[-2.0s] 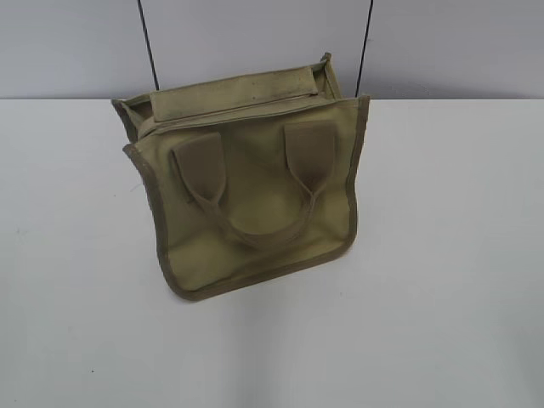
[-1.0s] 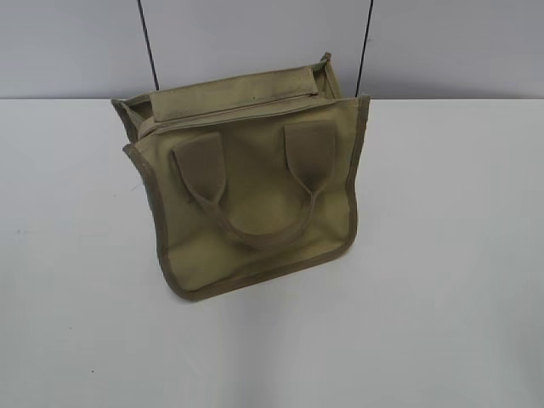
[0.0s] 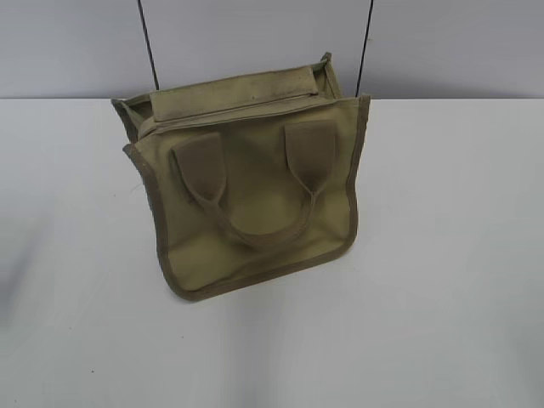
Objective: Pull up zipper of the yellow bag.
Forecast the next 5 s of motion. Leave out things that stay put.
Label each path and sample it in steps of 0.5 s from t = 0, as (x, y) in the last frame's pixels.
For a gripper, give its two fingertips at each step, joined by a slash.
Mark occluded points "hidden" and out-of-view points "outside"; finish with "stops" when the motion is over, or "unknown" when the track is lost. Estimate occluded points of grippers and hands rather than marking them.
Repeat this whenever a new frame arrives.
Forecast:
robot's left gripper: outside (86, 198)/(110, 208) (143, 191)/(156, 199) (160, 196)/(172, 203) (167, 197)/(178, 203) (165, 189)/(180, 196) (162, 180)/(169, 183) (147, 154)/(147, 154) (94, 129)/(94, 130) (75, 135)/(76, 135) (66, 130)/(67, 130)

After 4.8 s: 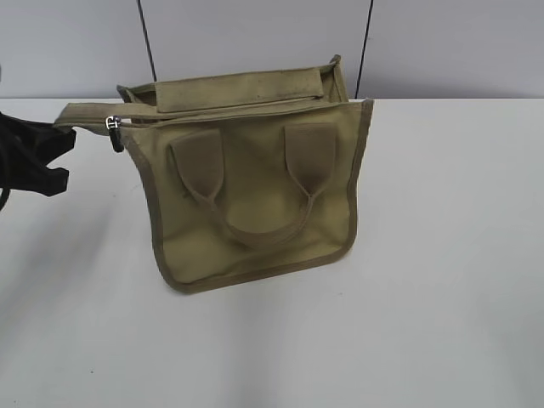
robot's left gripper: (70, 136)/(70, 136) (63, 122)/(64, 122) (63, 116)/(63, 117) (65, 116)/(65, 117) (65, 115)/(66, 115) (67, 111)/(67, 111) (68, 107)/(68, 108) (67, 103)/(68, 104) (65, 100)/(66, 100) (70, 100)/(71, 101) (70, 135)/(70, 136)
robot's right gripper: outside outside (444, 104)/(500, 91) (144, 66)/(208, 65) (57, 93)/(111, 98) (60, 129)/(108, 131) (71, 139)/(115, 144) (69, 131)/(109, 140) (90, 132)/(97, 133) (85, 124)/(92, 125) (138, 100)/(144, 102)

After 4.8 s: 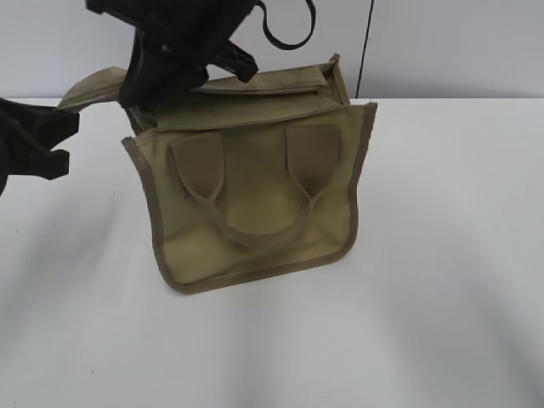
robot's left gripper: (71, 122)/(71, 122) (58, 138)/(59, 138) (55, 145)/(55, 145) (54, 147)/(54, 148) (55, 146)/(56, 146) (34, 172)/(72, 179) (1, 303)/(42, 312) outside outside stops
robot's right gripper: (122, 97)/(129, 99) (149, 112)/(155, 114) (181, 115)/(186, 117) (273, 121)/(278, 122) (309, 107)/(313, 109) (306, 67)/(341, 78) (336, 16)/(381, 3) outside outside stops

